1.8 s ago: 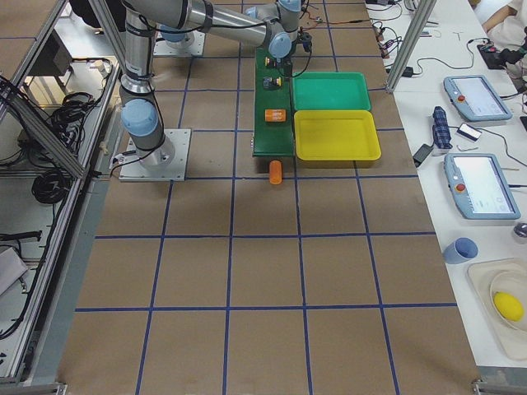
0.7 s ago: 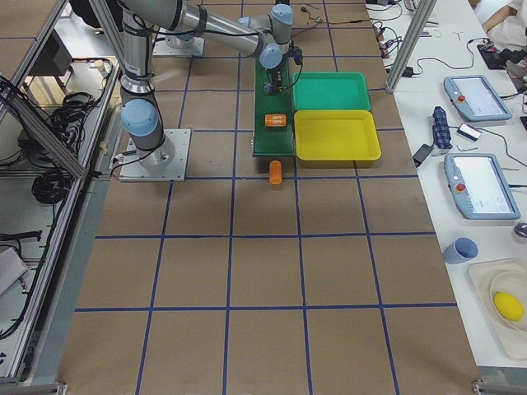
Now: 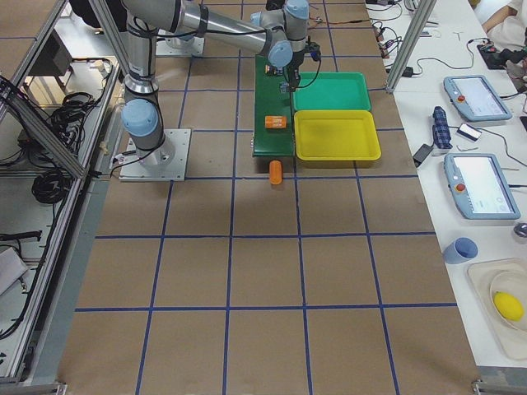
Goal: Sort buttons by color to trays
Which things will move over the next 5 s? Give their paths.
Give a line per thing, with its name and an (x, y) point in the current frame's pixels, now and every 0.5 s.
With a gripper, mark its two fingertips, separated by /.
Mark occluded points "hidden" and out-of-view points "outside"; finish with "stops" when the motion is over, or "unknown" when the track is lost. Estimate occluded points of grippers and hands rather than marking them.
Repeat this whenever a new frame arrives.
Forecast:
yellow-capped push button: (288, 86) (305, 105) (321, 123) (323, 132) stops
yellow-capped push button: (273, 70) hidden hidden hidden hidden (274, 81) (274, 83) (274, 85) (274, 88) (283, 93) (298, 101)
green-capped push button: hidden hidden (272, 24) (277, 11) hidden hidden hidden hidden hidden hidden hidden
orange cylinder with white print: (276, 122) (276, 122) (276, 122) (276, 122) (276, 122) (276, 122) (276, 123) (276, 126) (276, 129) (277, 131) (277, 134)
robot's left gripper: (268, 21)/(276, 29) (268, 26)/(274, 32) (272, 24)/(275, 28) (283, 8)/(284, 11) (291, 10)/(291, 14) (288, 22)/(287, 25) (282, 27)/(281, 30) (280, 30)/(279, 33) (281, 28)/(277, 33) (285, 11)/(280, 19) outside/(276, 1)
robot's right gripper: (289, 87)/(291, 92) (311, 96)/(314, 101) (324, 121)/(327, 126) (324, 118)/(329, 128) (316, 93)/(321, 107) (299, 71)/(301, 84) (278, 78)/(279, 89) (275, 79)/(276, 92) (275, 80)/(277, 92) (282, 85)/(284, 91) (296, 83)/(299, 89)

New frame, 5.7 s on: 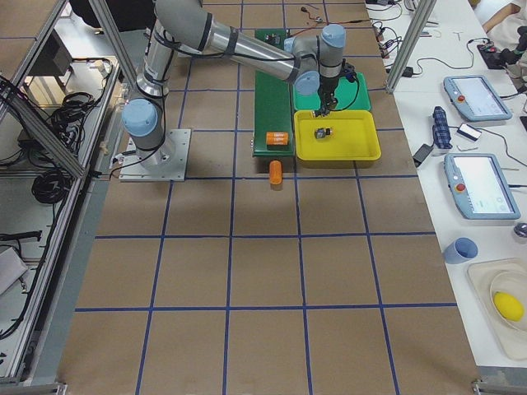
yellow-capped push button: (322, 112) (323, 117) (325, 123) stops
green-capped push button: hidden hidden hidden hidden hidden (273, 74) (273, 76) (274, 78) (285, 82) (300, 89) (315, 96)
orange cylinder with white print: (277, 138) (277, 141) (277, 144) (285, 156) (299, 176) (313, 197) (340, 209) (360, 216) (369, 220) (373, 221) (377, 222)
plain orange cylinder: (275, 172) (275, 172) (275, 172) (273, 172) (269, 172) (264, 172) (260, 172) stops
robot's right gripper: (323, 106)/(327, 112) (326, 111)/(330, 119) (327, 104)/(332, 116) (319, 81)/(323, 96) (298, 70)/(300, 83) (285, 64)/(284, 76) (274, 72)/(273, 84) (276, 76)/(275, 83) (284, 72)/(283, 78) (306, 76)/(307, 82) (318, 94)/(319, 101)

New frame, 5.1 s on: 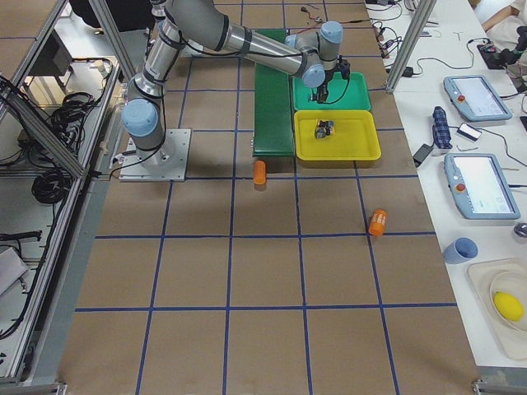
green-capped push button: hidden hidden hidden (273, 66) (273, 69) (273, 72) (282, 71) (294, 70) (306, 70) (314, 81) (323, 92)
robot's right gripper: (319, 95)/(320, 102) (317, 85)/(320, 100) (303, 63)/(303, 77) (282, 53)/(281, 65) (272, 63)/(271, 75) (275, 68)/(274, 79) (280, 72)/(279, 77) (292, 65)/(292, 70) (315, 72)/(315, 78) (326, 88)/(327, 94) (330, 94)/(331, 99)

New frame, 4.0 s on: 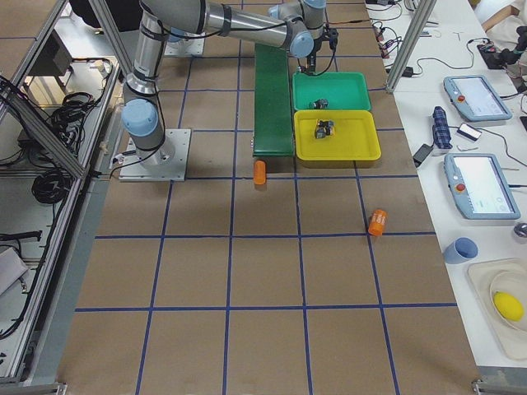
green-capped push button: (306, 69) (314, 80) (322, 91) (325, 91) (327, 89) (329, 86) (326, 87) stops
robot's right gripper: (313, 71)/(314, 77) (326, 88)/(327, 93) (330, 94)/(330, 99) (337, 95)/(338, 101) (341, 94)/(342, 99) (333, 85)/(333, 90) (329, 78)/(329, 88) (331, 61)/(332, 76) (314, 47)/(316, 62) (282, 41)/(281, 55) (260, 43)/(259, 57)

